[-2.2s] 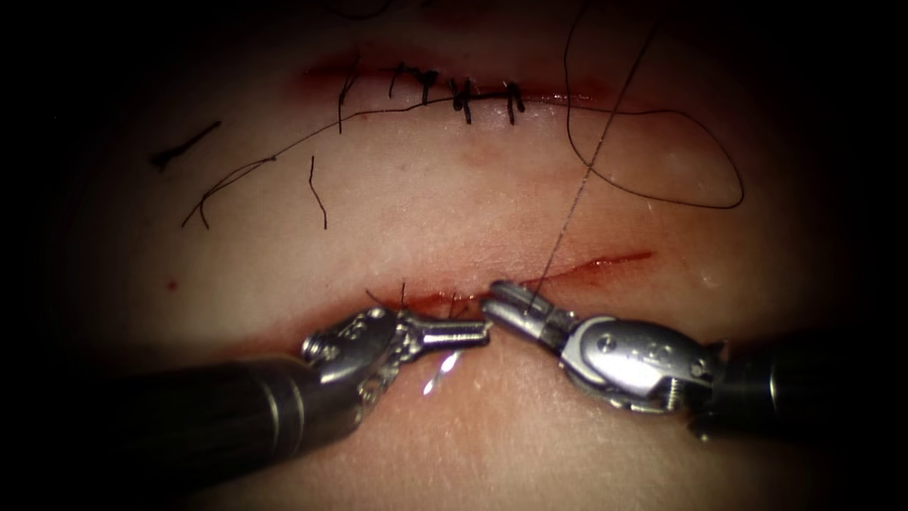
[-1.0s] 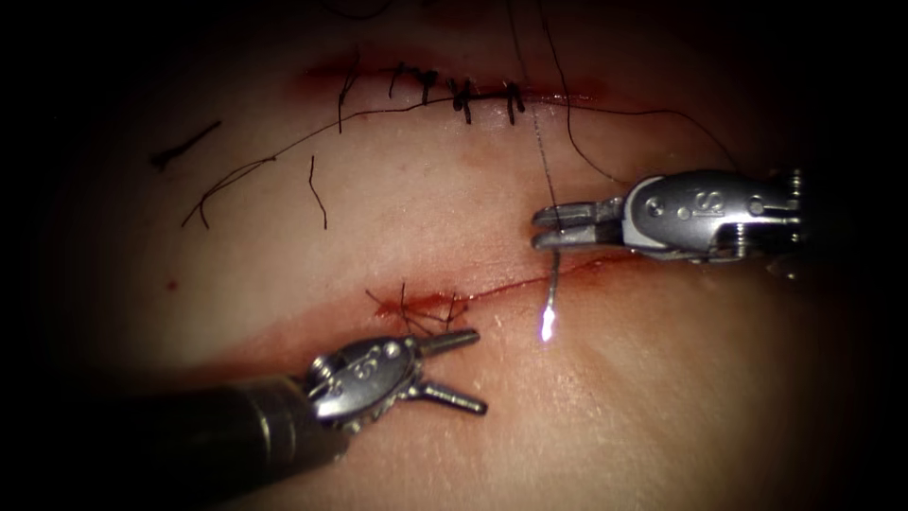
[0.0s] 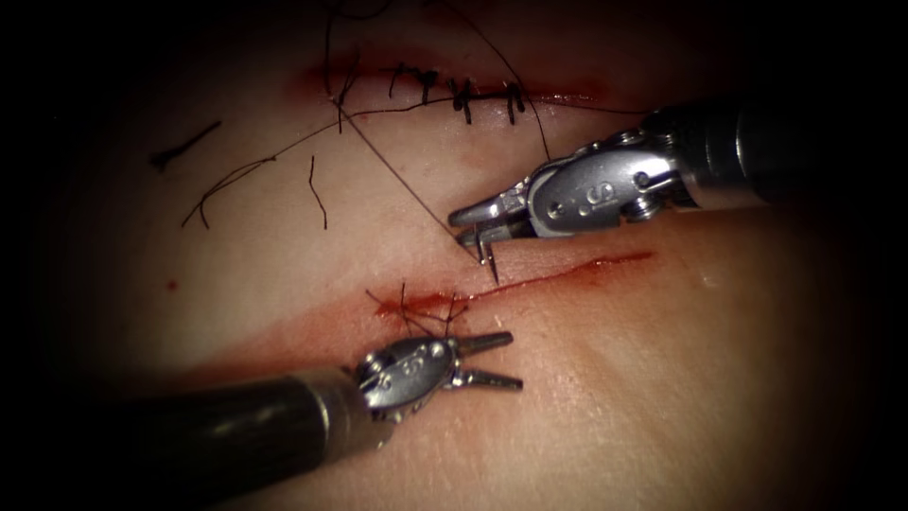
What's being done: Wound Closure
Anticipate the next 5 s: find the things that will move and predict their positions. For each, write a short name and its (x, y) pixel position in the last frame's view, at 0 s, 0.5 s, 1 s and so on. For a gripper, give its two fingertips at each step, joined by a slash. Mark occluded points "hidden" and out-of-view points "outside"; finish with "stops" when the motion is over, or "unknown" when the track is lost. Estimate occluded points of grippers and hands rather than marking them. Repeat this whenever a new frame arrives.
curved metal suture needle: (488, 257) (485, 258) (489, 258) (487, 258) (487, 259) (487, 259) (492, 270) (505, 295) (513, 313) (514, 320) (515, 312)
long black suture thread: (428, 116) (430, 116) (433, 117) (433, 118) (433, 118) (433, 119) (444, 123) (472, 133) (490, 141) (491, 143) (496, 137)
right gripper: (450, 220)/(458, 240) (453, 230)/(461, 248) (457, 229)/(464, 248) (456, 228)/(463, 248) (456, 228)/(463, 248) (457, 227)/(463, 247) (463, 237)/(469, 256) (478, 262)/(484, 279) (488, 281)/(494, 297) (490, 290)/(496, 305) (494, 286)/(500, 300)

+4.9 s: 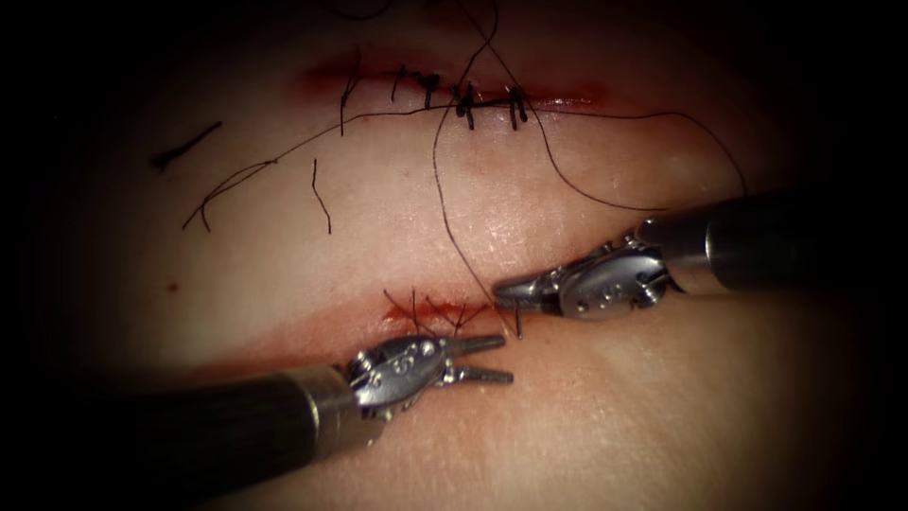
curved metal suture needle: (515, 315) (516, 297) (510, 280) (507, 265) (506, 255) (503, 242) (500, 242) (498, 251) (498, 255) stops
long black suture thread: (497, 139) (494, 131) (484, 121) (476, 116) stops
left gripper: (505, 341)/(512, 378) (506, 341)/(513, 379) (506, 341)/(514, 379) (506, 342)/(515, 379) (506, 342)/(515, 379) (506, 342)/(515, 379) (506, 342)/(514, 380) (508, 341)/(515, 373) (520, 338)/(522, 346) (519, 343)/(520, 351) (514, 342)/(516, 351)
right gripper: (494, 290)/(499, 302) (495, 273)/(501, 288) (487, 256)/(493, 273) (482, 240)/(490, 257) (481, 228)/(489, 245) (482, 209)/(486, 227) (478, 208)/(482, 226) (472, 221)/(477, 239) stops

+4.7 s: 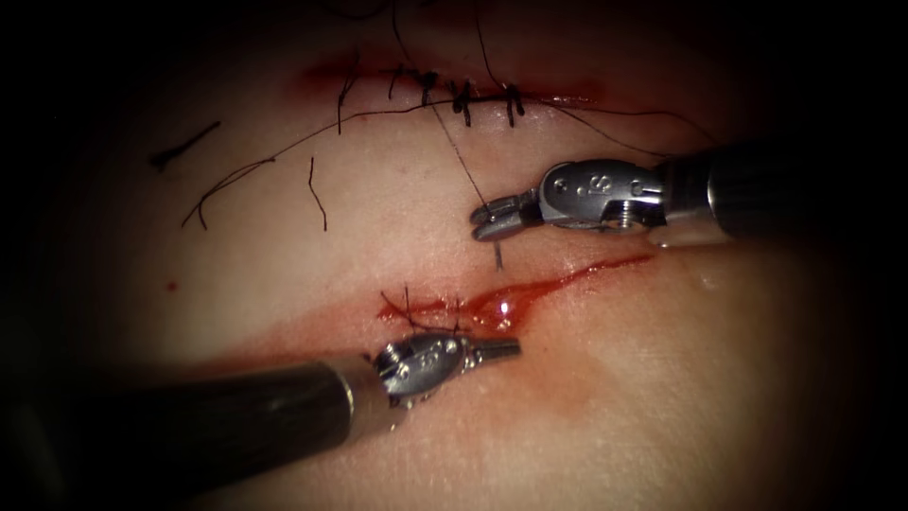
curved metal suture needle: (498, 258) (497, 263) (495, 255) (494, 258) (494, 267) (499, 283) (501, 290) (499, 280) (508, 302) stops
long black suture thread: (474, 112) (471, 112) (467, 109) (464, 109) (464, 110) (469, 113) (474, 114) (477, 112) (494, 109) (497, 131) (497, 131)
right gripper: (471, 219)/(475, 234) (470, 227)/(474, 243) (468, 209)/(472, 224) (465, 215)/(469, 230) (464, 227)/(468, 242) (468, 238)/(473, 264) (472, 234)/(478, 277) (468, 224)/(471, 240) (471, 254)/(472, 268) (490, 247)/(492, 290) (523, 241)/(525, 282)

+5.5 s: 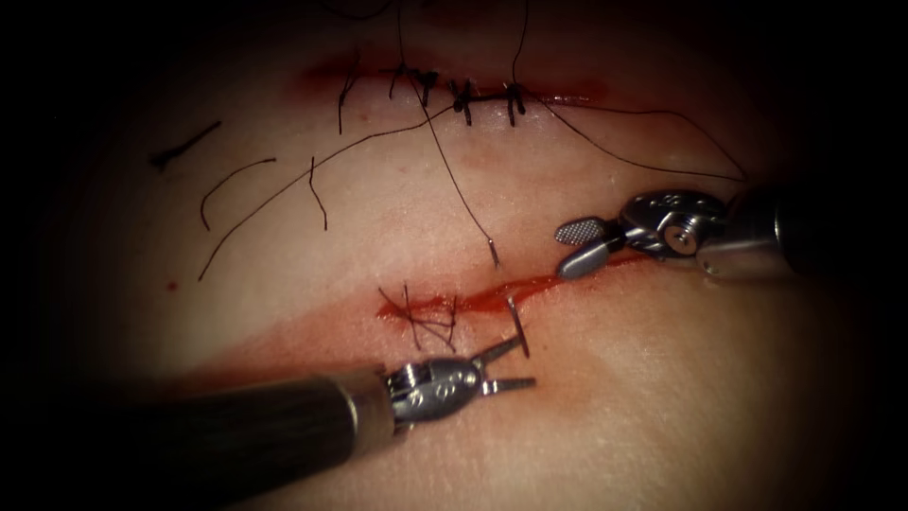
curved metal suture needle: (511, 298) (511, 299) (511, 299) (511, 304) (514, 325) (516, 346) (514, 324) (489, 268) (499, 264) (518, 275) (524, 280)
long black suture thread: (498, 131) (496, 128) (495, 126) (495, 127) (499, 133) (504, 138) (507, 143) (510, 147) (521, 151) stops
left gripper: (519, 339)/(535, 382) (516, 324)/(531, 368) (515, 313)/(529, 356) (521, 321)/(534, 359) (528, 346)/(538, 375) (535, 371)/(543, 390) (535, 356)/(542, 374) (509, 307)/(517, 326) (516, 304)/(523, 323) (530, 319)/(535, 337) (535, 324)/(539, 342)
right gripper: (556, 236)/(558, 275) (556, 242)/(558, 281) (555, 247)/(557, 286) (553, 247)/(556, 287) (563, 248)/(567, 290) (574, 250)/(578, 292) (592, 287)/(599, 331) (599, 295)/(603, 340) (574, 240)/(579, 276) (538, 236)/(545, 267) (513, 246)/(519, 274)

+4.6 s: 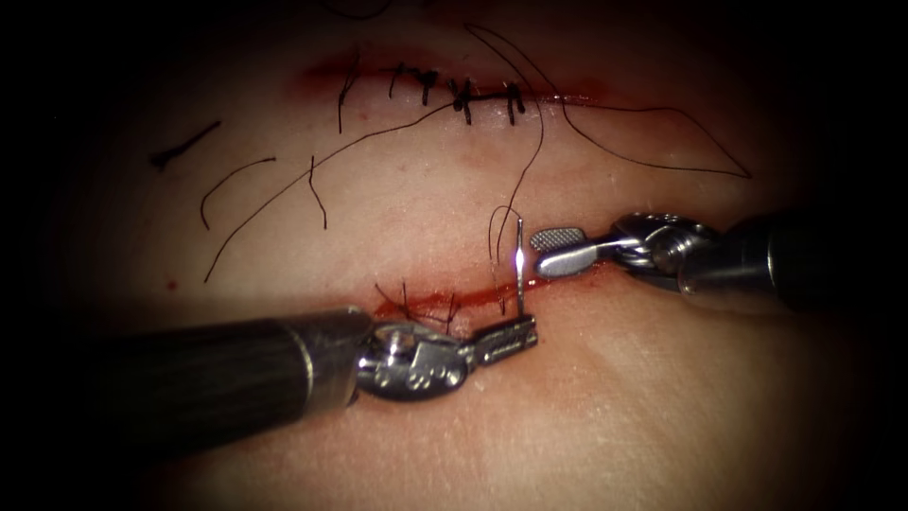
curved metal suture needle: (521, 277) (524, 281) (523, 293) (536, 295) (545, 296) (532, 280) (521, 269) (510, 261) (510, 251) (502, 262) (490, 269)
long black suture thread: (522, 153) (522, 153) (522, 153) (523, 153) (521, 153) (515, 151) (510, 150) (503, 146) stops
left gripper: (532, 321)/(536, 339) (536, 325)/(540, 343) (530, 326)/(537, 357) (521, 303)/(535, 380) (509, 318)/(515, 373) (497, 309)/(503, 343) (491, 304)/(495, 324) (491, 298)/(492, 314) (491, 289)/(491, 300) stops
right gripper: (531, 240)/(538, 270) (508, 247)/(514, 275) (502, 268)/(504, 280) (514, 253)/(518, 264) (521, 239)/(525, 254) (508, 222)/(512, 238) (496, 210)/(499, 228) (485, 200)/(486, 220) (483, 199)/(484, 219) (471, 227)/(474, 245) (457, 237)/(461, 254)

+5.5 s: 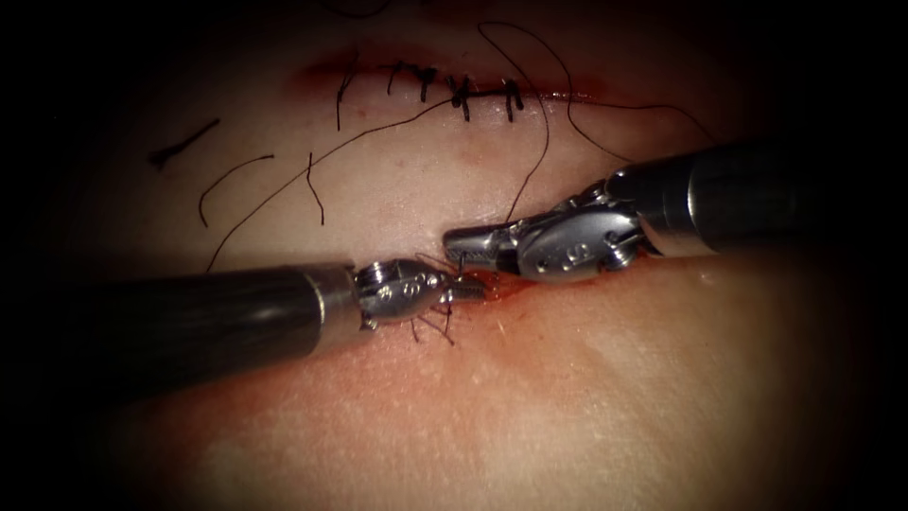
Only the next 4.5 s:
curved metal suture needle: (478, 273) (485, 276) (491, 280) (498, 284) (498, 280) (497, 278) stops
left gripper: (484, 285)/(484, 295) (483, 297)/(483, 309) (482, 309)/(483, 324) (481, 321)/(482, 338) (492, 342)/(492, 358) (501, 359)/(501, 374) (503, 366)/(503, 381) (499, 368)/(499, 382) stops
right gripper: (444, 240)/(448, 257) (452, 241)/(455, 259) (459, 243)/(462, 261) (467, 244)/(468, 263) (467, 238)/(468, 256) (467, 232)/(468, 250) (465, 230)/(465, 249) stops

